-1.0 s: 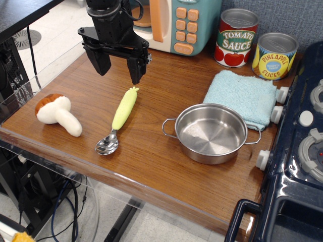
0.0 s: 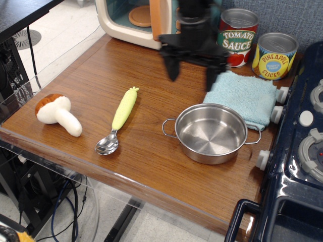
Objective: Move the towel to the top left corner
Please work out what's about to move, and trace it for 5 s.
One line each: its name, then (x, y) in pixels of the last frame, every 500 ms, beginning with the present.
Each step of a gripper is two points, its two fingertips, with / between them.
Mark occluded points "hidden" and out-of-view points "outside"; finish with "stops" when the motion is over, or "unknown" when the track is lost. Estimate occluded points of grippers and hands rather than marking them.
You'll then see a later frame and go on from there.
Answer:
light blue folded towel: (241, 99) (241, 99) (241, 99) (241, 99) (224, 94) (174, 79) (122, 62) (107, 59) stops
black robot gripper: (173, 81)/(208, 92) (214, 89)/(249, 101) (227, 95)/(260, 108) (227, 97)/(259, 110) (209, 93)/(239, 104) (159, 77)/(188, 85) (108, 60)/(135, 65) (94, 54)/(121, 58) (94, 50)/(123, 53) (88, 24)/(119, 27) (85, 20)/(116, 23)

